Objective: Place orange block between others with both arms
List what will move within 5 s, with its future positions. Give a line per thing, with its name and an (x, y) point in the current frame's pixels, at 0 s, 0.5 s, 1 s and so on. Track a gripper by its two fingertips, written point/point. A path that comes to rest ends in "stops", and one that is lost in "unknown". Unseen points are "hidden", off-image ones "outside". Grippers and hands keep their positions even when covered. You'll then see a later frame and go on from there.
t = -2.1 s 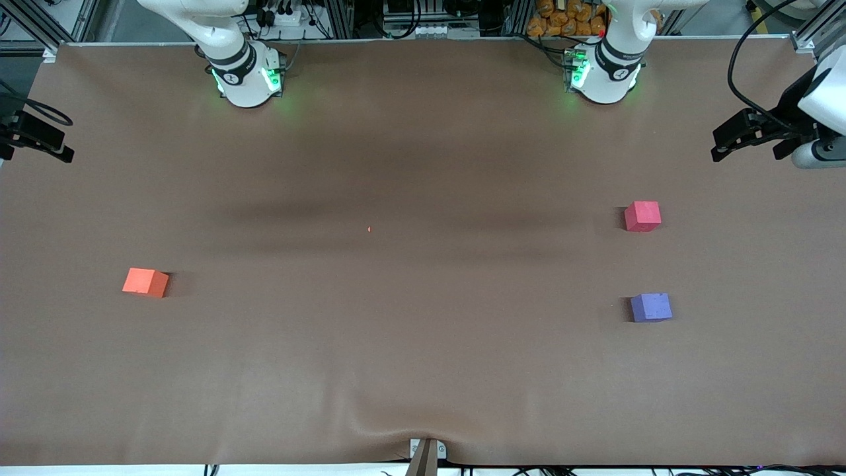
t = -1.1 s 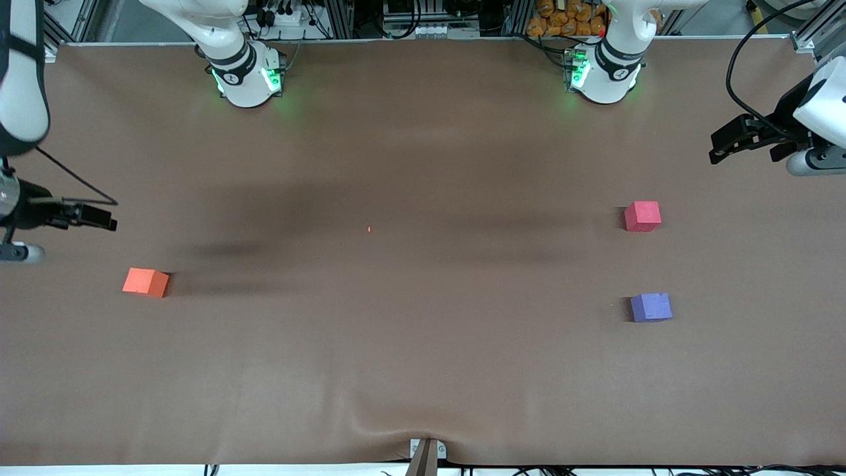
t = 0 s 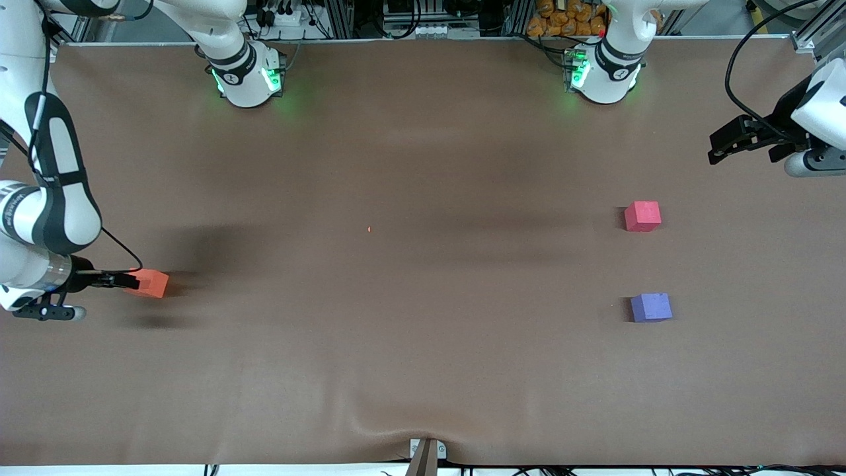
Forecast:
orange block: (145, 283) (147, 283) (146, 284) (149, 292) (188, 297) (313, 275) (403, 247) (427, 239) stops
robot's left gripper: (712, 160)/(768, 157) (722, 161)/(778, 157) (722, 161)/(777, 157) (721, 160)/(777, 156) (721, 160)/(776, 156) (721, 160)/(776, 156) (720, 159)/(776, 155) (723, 156)/(778, 151) (711, 158)/(766, 155) (640, 183)/(691, 183) (539, 210)/(585, 205)
robot's right gripper: (99, 283)/(134, 284) (114, 287)/(148, 289) (130, 286)/(157, 288) (136, 295)/(157, 296) (150, 313)/(173, 309) (280, 302)/(302, 294) (399, 249)/(420, 244) (417, 244)/(438, 242) (396, 255)/(432, 252) (285, 278)/(325, 278) (137, 259)/(179, 259)

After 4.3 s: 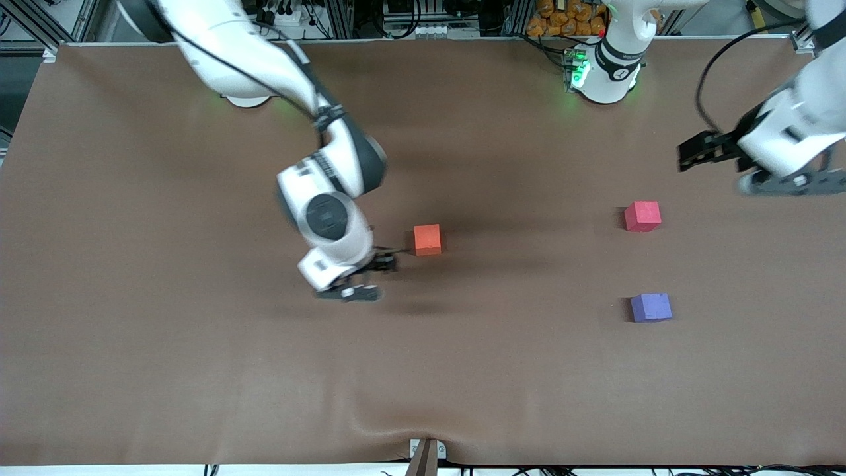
orange block: (427, 239) (427, 239) (427, 239) (427, 239) (427, 239) (427, 239) (427, 239) (433, 243) (498, 260) (578, 266) (628, 262)
robot's left gripper: (685, 166)/(739, 165) (582, 200)/(631, 198) (484, 222)/(527, 217) (427, 236)/(465, 231) (415, 239)/(450, 235) (411, 234)/(446, 232) (413, 239)/(447, 237) (418, 244)/(440, 242) (489, 258)/(512, 254) (581, 267)/(605, 266) (631, 262)/(654, 265)
robot's right gripper: (348, 268)/(387, 269) (195, 274)/(236, 274) (105, 240)/(149, 241) (47, 206)/(98, 209) (30, 182)/(83, 185) (31, 184)/(84, 186) (24, 182)/(78, 185) (2, 167)/(59, 171) outside/(40, 167) (2, 152)/(53, 165) (18, 145)/(69, 157)

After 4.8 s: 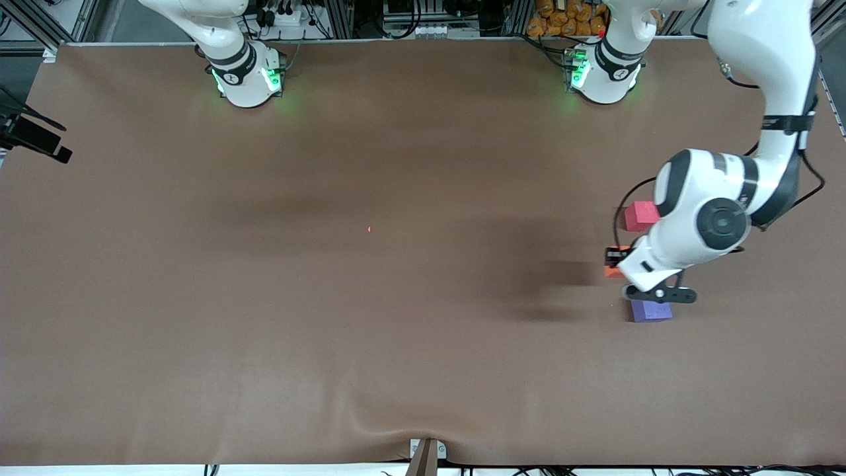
orange block: (621, 263) (637, 261) (649, 260) stops
robot's left gripper: (613, 264)/(637, 266) (648, 260)/(670, 264) (643, 259)/(664, 263) (642, 262)/(662, 264) (639, 267)/(659, 268) (638, 267)/(660, 268) (642, 276)/(678, 278) (659, 280)/(698, 282) (682, 276)/(725, 279) (714, 247)/(765, 251) (734, 202)/(790, 206)
robot's right gripper: (16, 145)/(67, 157) (13, 144)/(64, 157) (17, 145)/(68, 157) outside/(45, 154) outside/(46, 152) (3, 142)/(53, 151) (5, 143)/(54, 153) outside/(49, 158) outside/(41, 159) outside/(42, 159) outside/(40, 168)

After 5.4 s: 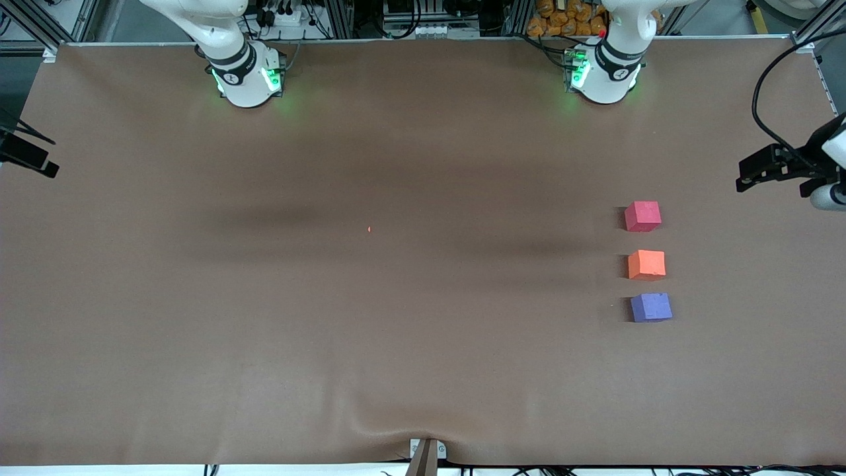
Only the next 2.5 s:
robot's left gripper: (740, 188)/(799, 191) (727, 172)/(786, 177) (731, 159)/(789, 162) (729, 149)/(787, 152) stops
robot's right gripper: (1, 162)/(54, 172) (6, 166)/(59, 175) (14, 170)/(67, 179) stops

